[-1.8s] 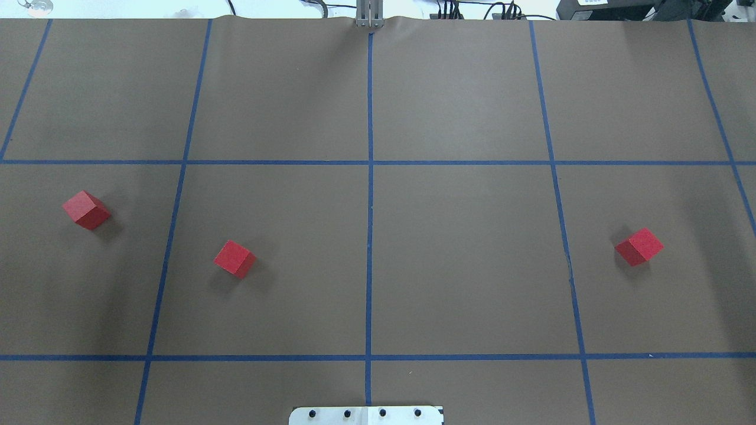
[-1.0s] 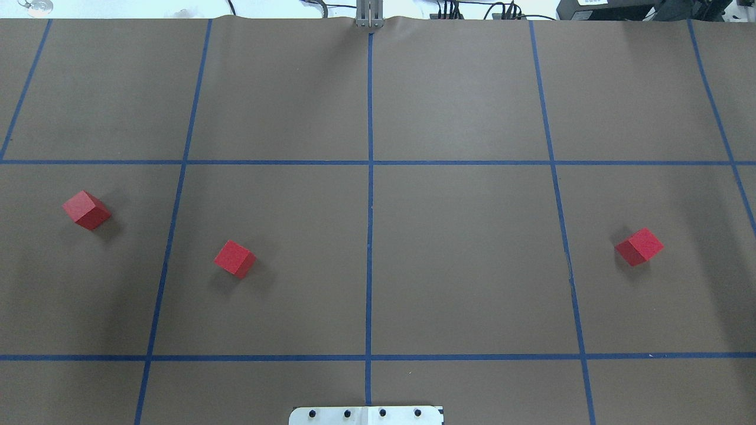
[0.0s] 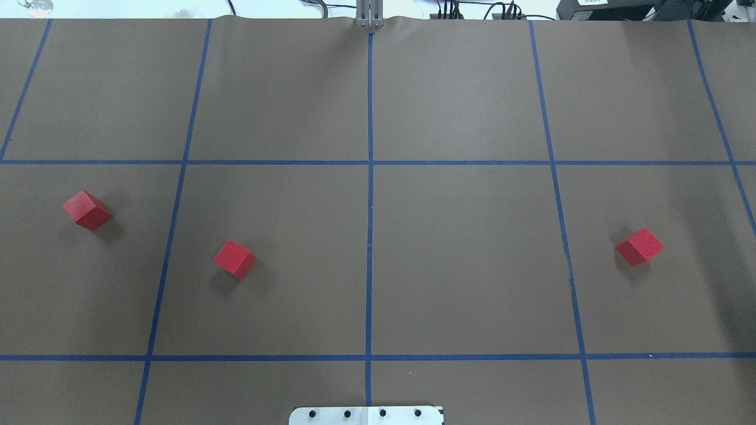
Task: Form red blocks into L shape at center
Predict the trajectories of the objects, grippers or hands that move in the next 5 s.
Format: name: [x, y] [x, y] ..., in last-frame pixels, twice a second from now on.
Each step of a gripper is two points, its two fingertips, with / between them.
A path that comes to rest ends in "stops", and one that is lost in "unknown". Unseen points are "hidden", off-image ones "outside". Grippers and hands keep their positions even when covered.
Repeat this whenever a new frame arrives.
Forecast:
red cube block: [639, 247] [639, 247] [639, 247] [639, 247] [637, 247] [636, 245] [616, 233] [548, 207] [448, 214] [385, 236] [370, 255]
robot's right gripper: outside [745, 169]/outside [669, 207]/[699, 188] [638, 238]/[670, 217] [631, 254]/[662, 233] [631, 260]/[660, 241] [623, 251]/[641, 240] [535, 211]/[558, 207] [425, 217]/[451, 217] [369, 243]/[395, 244] [357, 262]/[383, 263]

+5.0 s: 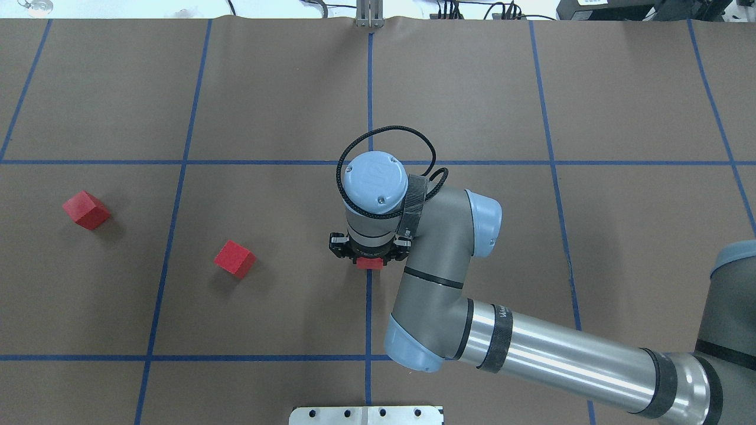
robot's left gripper: outside outside outside outside outside outside [24, 117]/[54, 142] [51, 159]/[79, 185] [63, 181]/[90, 207] [74, 193]/[99, 218] [80, 201]/[99, 219]
robot's right gripper: [357, 261]/[383, 262] [356, 267]/[382, 268] [357, 267]/[382, 268] [353, 266]/[385, 267] [347, 246]/[392, 248] [394, 164]/[442, 170] [506, 116]/[553, 113] [637, 110]/[681, 98] [691, 121]/[735, 107] stops

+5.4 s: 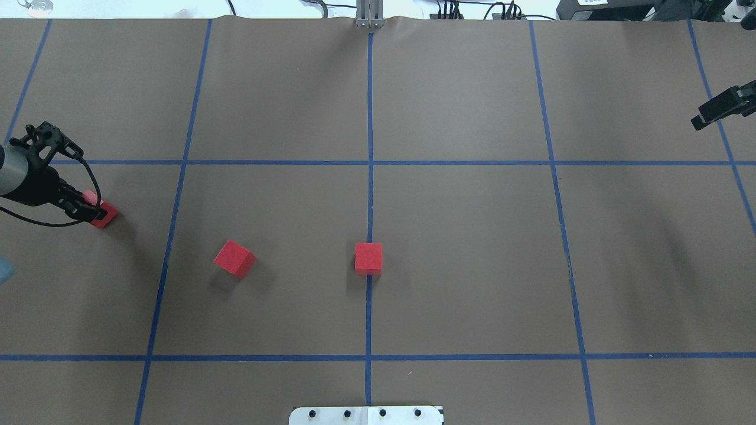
red cube block: [97, 210] [154, 177] [270, 185] [352, 206] [368, 217] [370, 224] [370, 229] [371, 234] stops
robot's left gripper: [90, 201]/[105, 215] [142, 170]/[161, 181] [263, 172]/[288, 178] [343, 202]/[370, 203] [359, 215]/[385, 214] [359, 223]/[386, 222] [360, 233]/[386, 233] stops
robot's right gripper: [697, 127]/[741, 114] [720, 147]/outside [736, 155]/outside stops

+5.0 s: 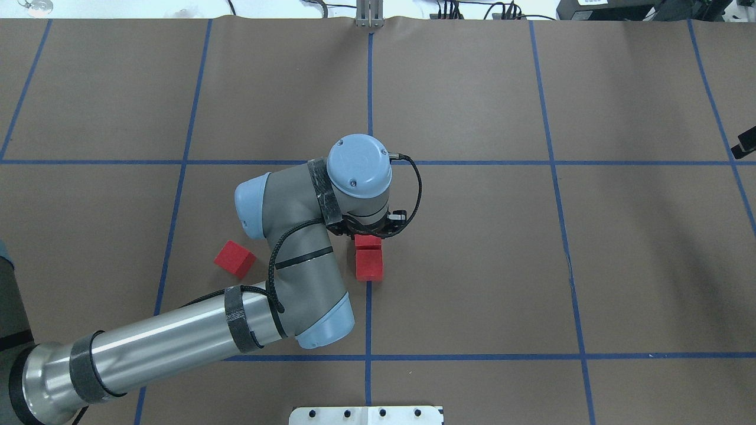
robot's left gripper: [356, 235]/[382, 234] [356, 235]/[382, 235] [356, 236]/[382, 236] [352, 236]/[386, 235] [347, 225]/[392, 226] [291, 210]/[335, 223] [218, 229]/[258, 249] [209, 246]/[248, 263] [212, 249]/[250, 265] [222, 253]/[247, 264] [231, 251]/[253, 260]

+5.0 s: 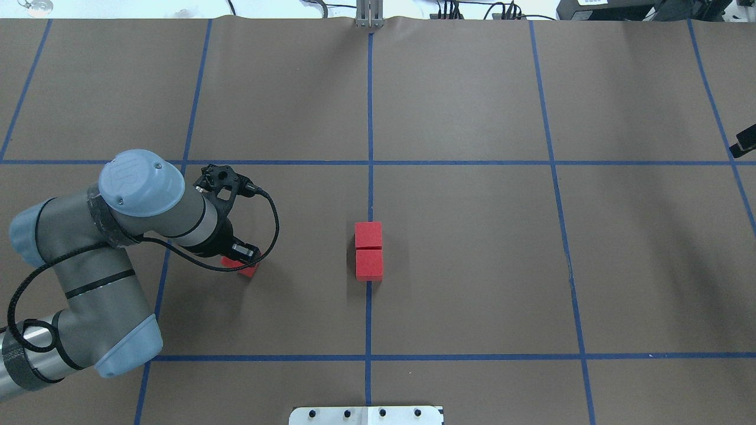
red cube block: [241, 257] [264, 242] [274, 235] [278, 227] [279, 217] [291, 219] [308, 228] [321, 233] [332, 238] [339, 241] [340, 240]
robot's left gripper: [229, 252]/[252, 261] [253, 234]/[275, 245] [263, 225]/[277, 245] [276, 217]/[287, 239] [275, 206]/[285, 229] [287, 203]/[291, 228] [302, 216]/[302, 241] [324, 220]/[323, 245] [335, 226]/[335, 251] stops

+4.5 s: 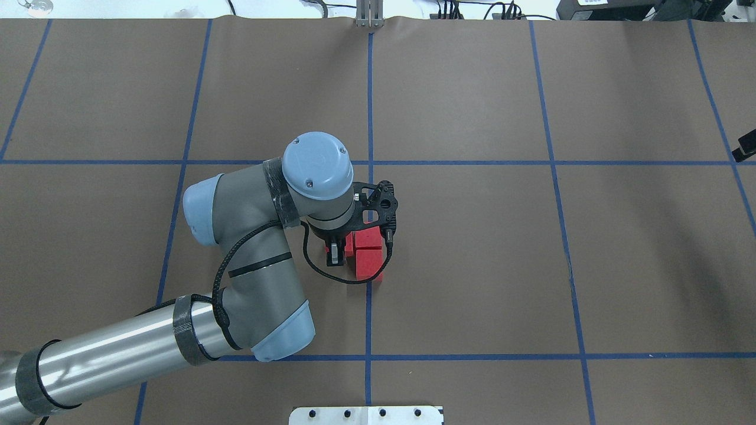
robot's left gripper: [339, 228]/[339, 253] [338, 228]/[339, 253] [340, 227]/[341, 252] [341, 225]/[341, 250] [343, 223]/[344, 248] [342, 224]/[343, 248] [342, 225]/[342, 249] [341, 224]/[342, 250] [342, 219]/[342, 252] [340, 207]/[340, 249] [275, 171]/[280, 216]

